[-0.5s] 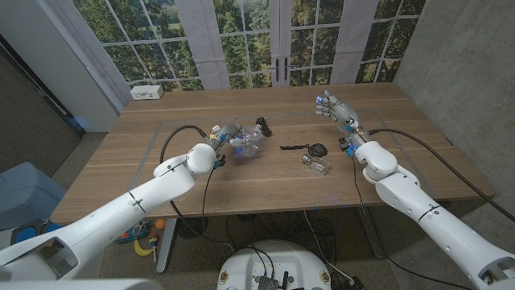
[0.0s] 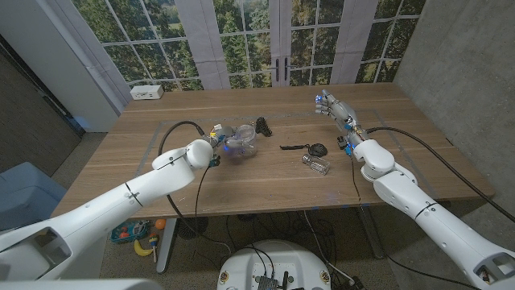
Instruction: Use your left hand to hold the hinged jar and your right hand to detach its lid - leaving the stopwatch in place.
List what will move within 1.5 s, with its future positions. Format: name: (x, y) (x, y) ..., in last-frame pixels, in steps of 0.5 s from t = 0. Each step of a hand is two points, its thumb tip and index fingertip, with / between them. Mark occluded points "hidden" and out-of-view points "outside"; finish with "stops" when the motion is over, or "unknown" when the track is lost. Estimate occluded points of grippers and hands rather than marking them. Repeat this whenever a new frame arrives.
left robot hand: (246, 143)/(244, 127) (244, 135)/(231, 120) (243, 120)/(231, 109) (241, 110)/(229, 104)

